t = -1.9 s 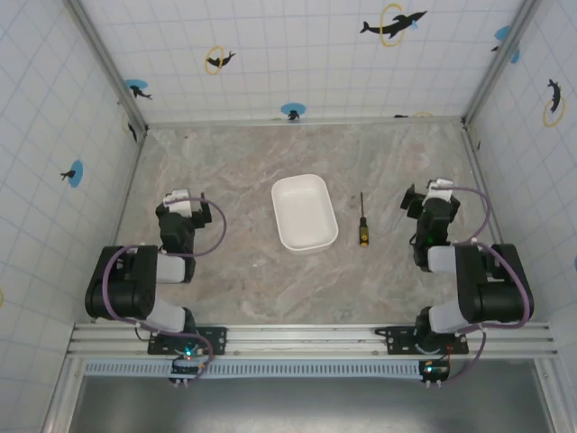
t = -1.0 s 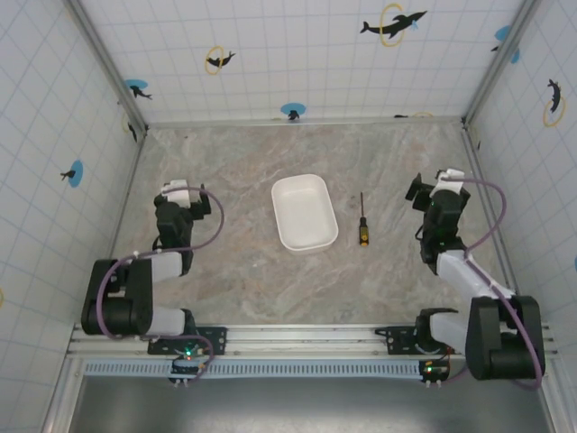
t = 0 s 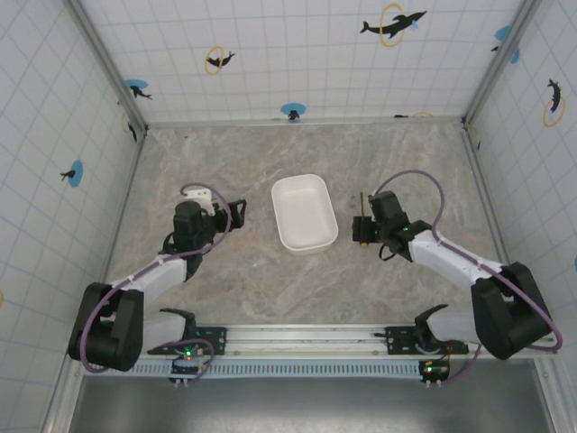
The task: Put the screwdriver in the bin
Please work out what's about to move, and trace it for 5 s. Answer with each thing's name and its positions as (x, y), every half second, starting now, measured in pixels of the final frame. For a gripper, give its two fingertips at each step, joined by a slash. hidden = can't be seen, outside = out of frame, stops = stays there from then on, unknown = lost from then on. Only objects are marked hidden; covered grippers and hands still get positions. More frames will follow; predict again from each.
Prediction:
black and yellow screwdriver: (363, 222) (363, 222) (363, 222) (364, 220) (365, 215) (367, 210) (355, 188) (320, 190) (310, 208) (307, 216) (307, 222)
robot's right gripper: (354, 226)/(381, 226) (353, 233)/(379, 233) (351, 232)/(374, 232) (353, 233)/(370, 233) (356, 235)/(367, 234) (358, 235)/(366, 234) (354, 194)/(362, 194) (315, 207)/(323, 207) (307, 227)/(315, 227) (305, 231)/(312, 230) (306, 235)/(313, 235)

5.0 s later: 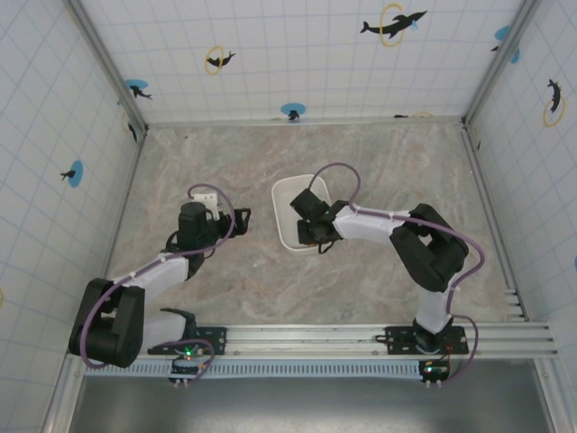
robot's left gripper: (224, 213)/(249, 211) (224, 213)/(249, 211) (224, 213)/(249, 211) (216, 195)/(244, 196) (192, 187)/(224, 188) (177, 194)/(209, 193) (174, 197)/(206, 196) stops
robot's right gripper: (306, 235)/(313, 235) (302, 234)/(313, 233) (300, 230)/(318, 228) (316, 208)/(335, 202) (408, 182)/(427, 189) (424, 195)/(444, 201) (419, 191)/(439, 196) (416, 191)/(441, 197) (414, 191)/(446, 199) stops

